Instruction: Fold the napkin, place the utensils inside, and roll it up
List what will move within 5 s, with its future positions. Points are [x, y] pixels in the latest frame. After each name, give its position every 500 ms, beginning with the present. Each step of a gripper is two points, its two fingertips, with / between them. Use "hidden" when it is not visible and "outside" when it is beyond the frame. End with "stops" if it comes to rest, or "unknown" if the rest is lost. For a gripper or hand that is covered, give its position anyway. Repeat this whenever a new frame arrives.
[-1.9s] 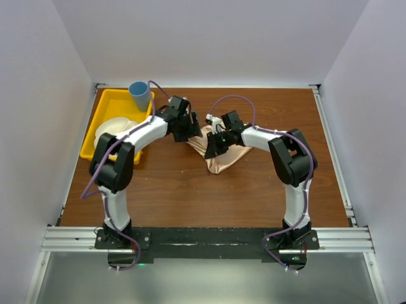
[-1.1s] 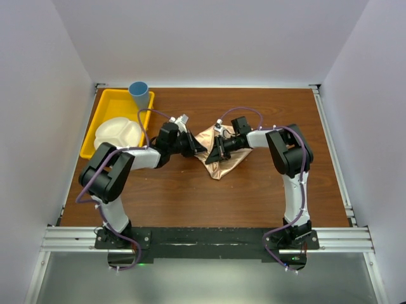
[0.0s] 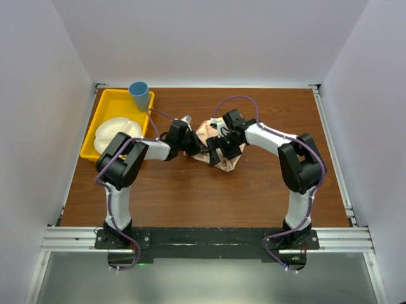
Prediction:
peach satin napkin: [219, 144] [219, 141] [215, 139] [213, 137] [214, 136] [213, 136] [213, 136] [213, 138] [214, 141] stops
robot's left gripper: [207, 150]/[207, 150] [207, 149]/[207, 149] [206, 148]/[206, 148] [201, 148]/[205, 147] [182, 155]/[196, 149] [181, 150]/[190, 143] [186, 145]/[186, 145] [185, 138]/[185, 138] [180, 134]/[189, 127] [187, 144]/[204, 133] [188, 150]/[203, 140]
robot's right gripper: [211, 166]/[225, 161] [224, 166]/[229, 162] [224, 159]/[228, 157] [224, 159]/[225, 159] [221, 158]/[221, 158] [221, 158]/[221, 158] [220, 159]/[220, 159] [212, 164]/[212, 164] stops

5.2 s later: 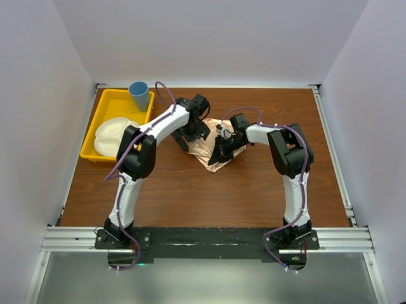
robot's left gripper: [188, 151]/[203, 140] [182, 151]/[199, 140] [188, 152]/[204, 141] [191, 150]/[201, 144] [196, 149]/[196, 149] [197, 151]/[197, 151] [196, 155]/[196, 155] [195, 157]/[195, 157] [195, 157]/[195, 157] [192, 156]/[193, 156] [183, 135]/[199, 134]
robot's right gripper: [209, 165]/[210, 165] [209, 165]/[209, 165] [209, 165]/[209, 165] [209, 164]/[210, 165] [205, 162]/[211, 164] [205, 161]/[216, 159] [208, 153]/[221, 146] [200, 163]/[210, 155] [199, 165]/[208, 158] [199, 162]/[200, 162] [200, 161]/[200, 162]

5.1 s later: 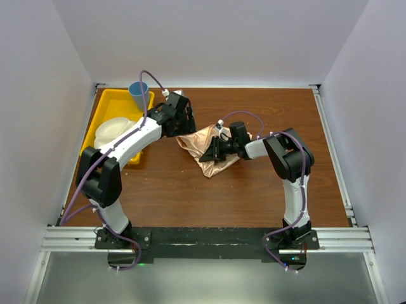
peach satin napkin: [213, 148] [215, 148] [216, 148] [217, 148] [218, 148] [219, 147] [221, 146] [222, 145] [224, 144] stops
robot's left gripper: [179, 134]/[194, 131] [173, 148]/[187, 143] [187, 144]/[187, 144] [193, 138]/[196, 137] [202, 138]/[203, 138] [202, 143]/[202, 143] [202, 143]/[202, 143] [203, 143]/[203, 143] stops
robot's right gripper: [200, 161]/[201, 161] [203, 160]/[204, 161] [203, 160]/[204, 161] [204, 160]/[204, 160] [204, 160]/[205, 160] [205, 160]/[205, 160] [206, 156]/[211, 157] [216, 159]/[221, 158] [221, 159]/[225, 157] [211, 156]/[218, 150] [206, 156]/[211, 151]

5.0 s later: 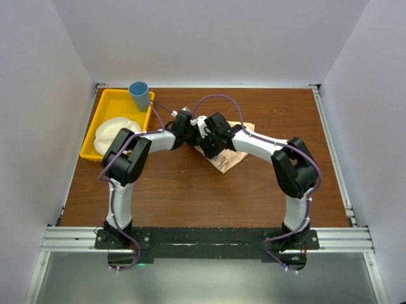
peach satin napkin: [225, 143] [225, 142] [219, 143] [214, 148] [214, 152] [214, 154] [215, 155] [216, 156] [215, 159] [216, 161] [218, 162]
robot's left gripper: [205, 141]/[205, 141] [206, 141]/[206, 141] [191, 142]/[197, 139] [174, 154]/[188, 148] [183, 157]/[194, 149] [186, 155]/[186, 155] [187, 158]/[187, 158] [187, 162]/[187, 162] [186, 161]/[187, 161] [181, 147]/[191, 144] [202, 158]/[202, 158]
robot's right gripper: [206, 156]/[211, 151] [205, 159]/[212, 153] [206, 156]/[207, 156] [201, 158]/[201, 158] [200, 166]/[200, 166] [201, 165]/[201, 165] [198, 168]/[208, 162] [196, 172]/[206, 163] [199, 170]/[200, 169] [201, 171]/[202, 171] [202, 172]/[203, 173]

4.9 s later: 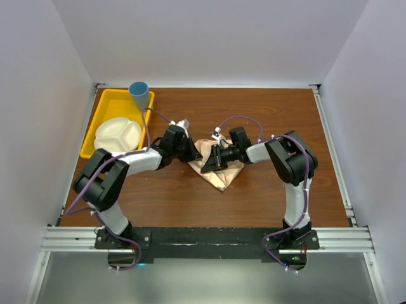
peach satin napkin: [218, 161] [219, 163] [220, 163] [219, 161] [212, 158] [211, 159] [213, 161] [213, 163] [214, 165] [214, 165] [209, 161]
robot's left gripper: [201, 157]/[201, 157] [205, 159]/[205, 159] [206, 158]/[206, 158] [206, 158]/[206, 158] [186, 148]/[192, 146] [180, 158]/[192, 153] [187, 157]/[191, 154] [188, 158]/[188, 158] [187, 161]/[187, 161] [188, 162]/[188, 162] [178, 155]/[186, 152]
robot's right gripper: [202, 172]/[203, 172] [205, 169]/[209, 170] [201, 177]/[212, 169] [203, 174]/[208, 170] [200, 169]/[200, 169] [200, 170]/[200, 170] [200, 171]/[201, 172] [201, 173]/[211, 168] [197, 178]/[208, 166] [198, 176]/[202, 171] [197, 170]/[198, 169]

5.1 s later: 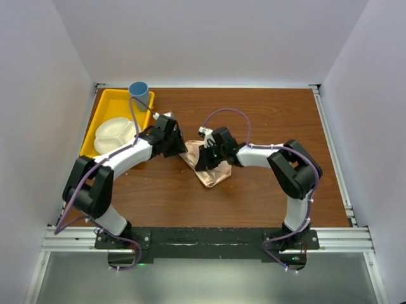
peach satin napkin: [208, 161] [211, 162] [212, 163] [213, 164] [215, 164] [217, 163] [217, 164] [214, 164] [209, 165] [211, 168] [212, 168]
robot's left gripper: [177, 153]/[186, 150] [190, 152]/[192, 151] [198, 156]/[198, 156] [199, 156]/[199, 156] [201, 155]/[201, 155] [201, 156]/[201, 156] [202, 156]/[202, 156] [192, 155]/[194, 154] [189, 145]/[191, 145] [198, 154]/[198, 154] [199, 154]/[200, 154]
robot's right gripper: [197, 170]/[197, 169] [199, 170]/[199, 170] [201, 170]/[202, 171] [201, 173]/[211, 169] [217, 181]/[224, 177] [210, 174]/[222, 163] [200, 175]/[210, 165] [200, 171]/[201, 171] [199, 171]/[200, 172] [200, 172]/[201, 173] [207, 173]/[215, 172]

